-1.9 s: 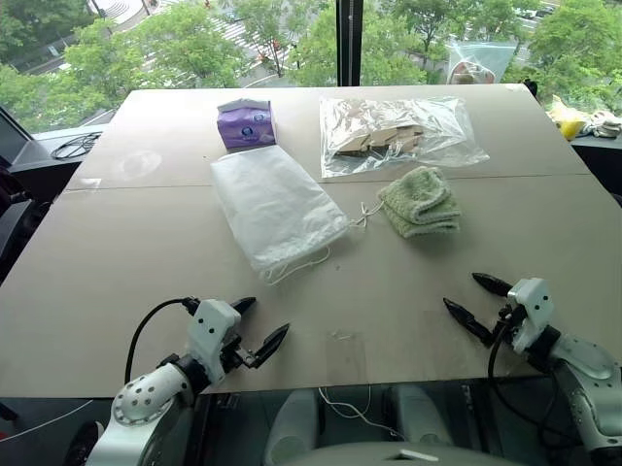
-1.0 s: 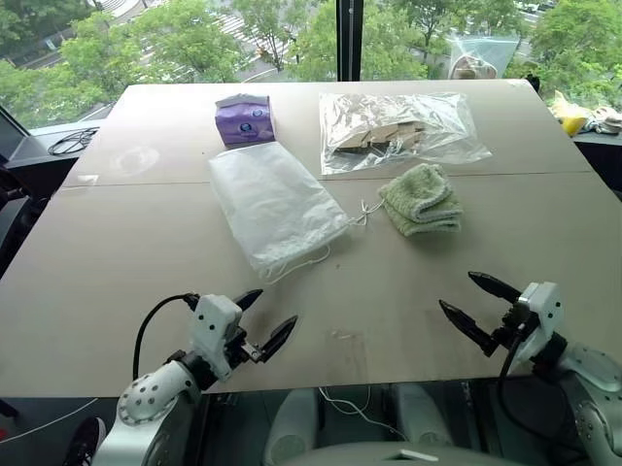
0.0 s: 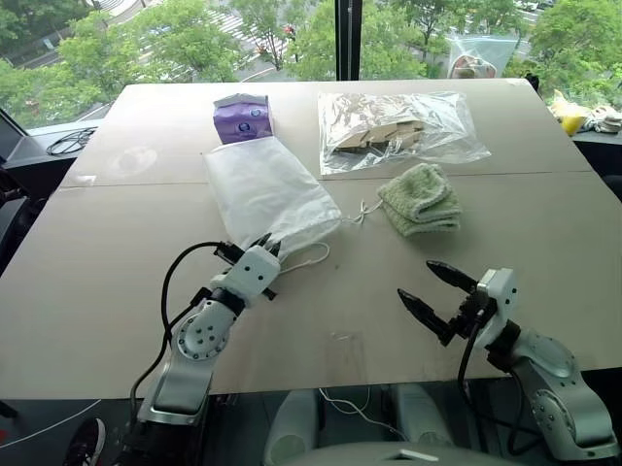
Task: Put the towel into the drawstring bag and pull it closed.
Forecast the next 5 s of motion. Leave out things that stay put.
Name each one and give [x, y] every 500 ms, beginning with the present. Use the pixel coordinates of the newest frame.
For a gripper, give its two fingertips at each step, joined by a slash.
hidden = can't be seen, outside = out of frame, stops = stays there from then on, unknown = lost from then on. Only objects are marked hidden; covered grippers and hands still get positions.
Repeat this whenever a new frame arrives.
white drawstring bag: [271, 198] [267, 185] [248, 179] [251, 177] [260, 175] [278, 174] [292, 164] [289, 145] [284, 116] [268, 147] [252, 177]
green towel: [420, 200] [420, 200] [426, 197] [433, 194] [401, 177] [350, 203] [328, 224] [338, 215] [350, 200] [338, 205] [326, 210]
left gripper: [271, 233]/[281, 241] [260, 205]/[266, 209] [237, 188]/[241, 190] [235, 182]/[239, 183] [250, 180]/[254, 182] [264, 176]/[268, 177] [282, 177]/[287, 179] [303, 188]/[308, 190] [323, 195]/[328, 198] [320, 194]/[324, 198] [316, 193]/[321, 197]
right gripper: [398, 288]/[426, 261] [399, 212]/[435, 189] [405, 196]/[437, 179] [418, 190]/[433, 181] [394, 172]/[398, 165] [345, 195]/[347, 191] [323, 215]/[327, 211] [339, 201]/[343, 196] [354, 181]/[358, 176] [335, 179]/[339, 174] [317, 178]/[320, 171]

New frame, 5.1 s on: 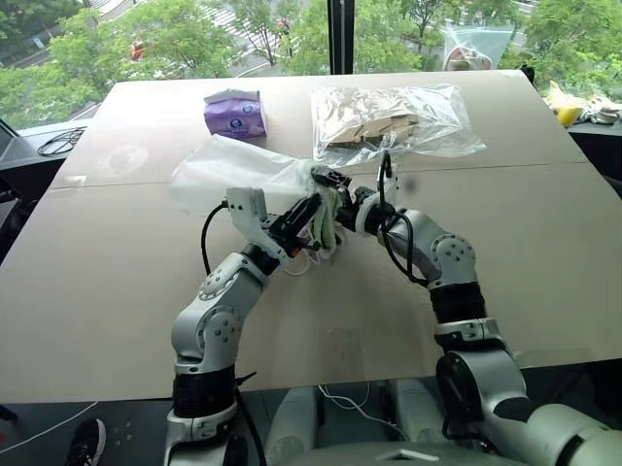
white drawstring bag: [249, 183] [248, 185] [248, 186] [226, 183] [239, 172] [279, 167] [284, 169] [290, 171] [287, 165] [283, 158] [287, 150]
green towel: [324, 211] [325, 209] [326, 214] [318, 205] [316, 197] [334, 186] [328, 186] [323, 186] [324, 188] [326, 191] [330, 191]
left gripper: [316, 193]/[321, 197] [303, 200]/[307, 203] [308, 203]/[312, 206] [316, 207]/[319, 211] [341, 212]/[343, 216] [346, 204]/[348, 208] [322, 178]/[325, 181] [297, 151]/[302, 154] [308, 164]/[312, 167] [320, 177]/[323, 180] [329, 182]/[332, 185]
right gripper: [313, 178]/[316, 171] [324, 195]/[327, 189] [313, 210]/[316, 205] [315, 203]/[318, 197] [328, 195]/[332, 189] [338, 188]/[343, 182] [326, 191]/[330, 185] [315, 193]/[318, 187] stops

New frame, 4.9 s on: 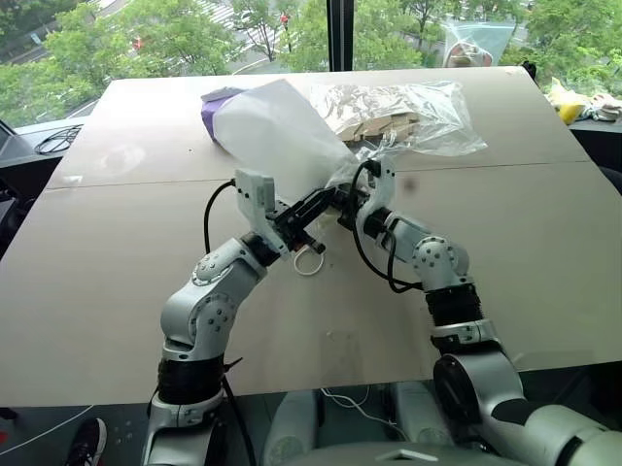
white drawstring bag: [287, 148] [290, 160] [291, 172] [290, 175] [281, 175] [340, 158] [343, 160] [343, 160] [343, 158] [346, 139] [337, 145]
green towel: [331, 192] [323, 185] [314, 180] [308, 182] [302, 183] [362, 165] hidden hidden hidden [362, 143] hidden
left gripper: [333, 187]/[336, 190] [313, 163]/[316, 165] [294, 143]/[297, 146] [292, 147]/[295, 149] [287, 154]/[291, 157] [282, 160]/[309, 165] [299, 213]/[323, 226] [358, 201]/[379, 217] [374, 195]/[380, 199] [290, 132]/[295, 136] [272, 152]/[286, 155]
right gripper: [319, 194]/[323, 188] [316, 193]/[319, 187] [322, 187]/[326, 183] [345, 221]/[347, 218] [362, 183]/[365, 179] [434, 144]/[438, 142] [424, 149]/[428, 147] [424, 145]/[428, 143] [433, 146]/[437, 144] [453, 137]/[457, 135] [421, 155]/[435, 149]

